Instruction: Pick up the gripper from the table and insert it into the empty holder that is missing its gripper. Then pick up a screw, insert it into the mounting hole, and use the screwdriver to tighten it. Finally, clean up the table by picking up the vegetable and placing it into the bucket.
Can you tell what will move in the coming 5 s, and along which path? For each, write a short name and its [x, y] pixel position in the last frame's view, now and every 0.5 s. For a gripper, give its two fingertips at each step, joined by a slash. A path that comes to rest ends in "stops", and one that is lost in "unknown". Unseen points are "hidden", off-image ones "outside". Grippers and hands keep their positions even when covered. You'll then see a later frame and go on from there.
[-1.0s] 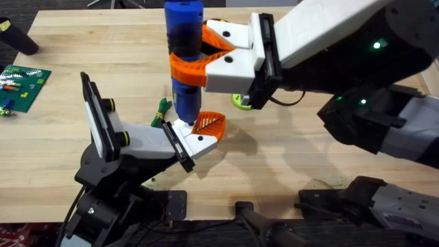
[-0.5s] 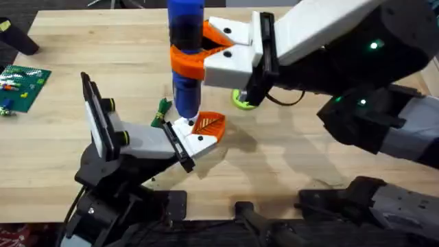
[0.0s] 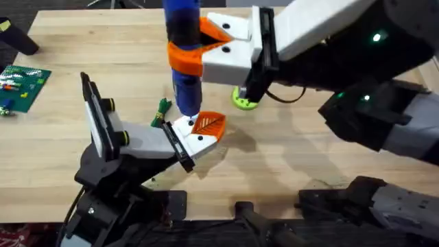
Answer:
blue electric screwdriver: [185, 51] [180, 47] [179, 52] [178, 54] [182, 45] [187, 33] [192, 21] [184, 31] [176, 42] [171, 49] [172, 52]
robot's right gripper: [171, 36]/[172, 34] [164, 29]/[164, 27] [164, 34]/[165, 33] [163, 38]/[164, 37] [163, 40]/[163, 38] outside outside [160, 15]/[160, 14] [159, 20]/[159, 19] [153, 36]/[154, 35] [155, 39]/[155, 38]

